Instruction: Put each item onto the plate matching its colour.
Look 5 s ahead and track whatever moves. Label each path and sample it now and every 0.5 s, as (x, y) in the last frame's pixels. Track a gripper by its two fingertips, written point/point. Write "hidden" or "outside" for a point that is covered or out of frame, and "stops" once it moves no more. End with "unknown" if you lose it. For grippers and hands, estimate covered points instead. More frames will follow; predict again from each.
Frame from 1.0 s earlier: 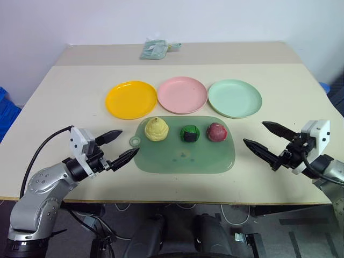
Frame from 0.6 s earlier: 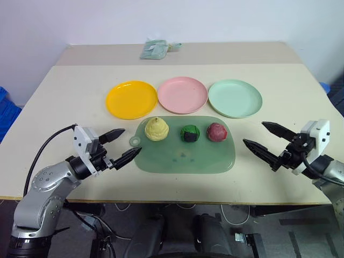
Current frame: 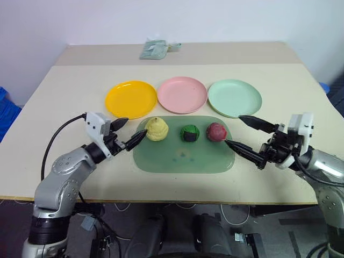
yellow pear: (156, 129) (156, 129) (155, 126) (145, 108) (134, 90) (131, 91) stops
green toy vegetable with black patch: (190, 133) (190, 133) (190, 133) (190, 133) (190, 133) (186, 132) (184, 132) (184, 132) (184, 132) (171, 112) (216, 75)
round red fruit: (217, 132) (217, 132) (217, 132) (217, 132) (217, 132) (213, 131) (210, 130) hidden hidden (210, 130) (210, 130)
left gripper: (128, 118)/(147, 130) (142, 120)/(160, 130) (148, 118)/(160, 125) (138, 102)/(150, 106) (127, 86)/(140, 86) (135, 103)/(148, 113) (136, 125)/(148, 143) (136, 131)/(147, 150) (135, 136)/(147, 157) (135, 133)/(148, 154) (139, 125)/(153, 145)
right gripper: (238, 117)/(224, 140) (224, 121)/(214, 147) (224, 123)/(214, 149) (220, 109)/(206, 134) (216, 95)/(198, 118) (203, 102)/(188, 125) (191, 109)/(178, 131) (188, 116)/(178, 133) (185, 124)/(178, 134) (174, 105)/(167, 113) (219, 69)/(212, 75)

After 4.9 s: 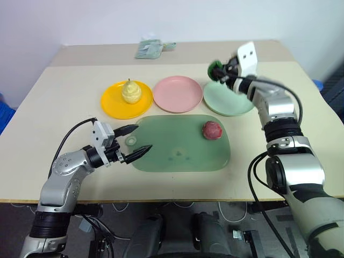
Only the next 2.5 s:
yellow pear: (131, 92) (124, 94) stops
green toy vegetable with black patch: (217, 71) (212, 90) (217, 92) stops
round red fruit: (212, 130) (205, 128) (210, 130) (200, 117) (191, 105) (184, 100)
left gripper: (139, 125)/(153, 145) (141, 125)/(154, 146) (146, 124)/(157, 148) (143, 123)/(155, 145) (140, 121)/(153, 142) (135, 118)/(150, 136)
right gripper: (219, 66)/(213, 71) (219, 83)/(207, 88) (223, 101)/(208, 112) (208, 97)/(195, 107) (194, 92)/(182, 102) (182, 90)/(169, 100)

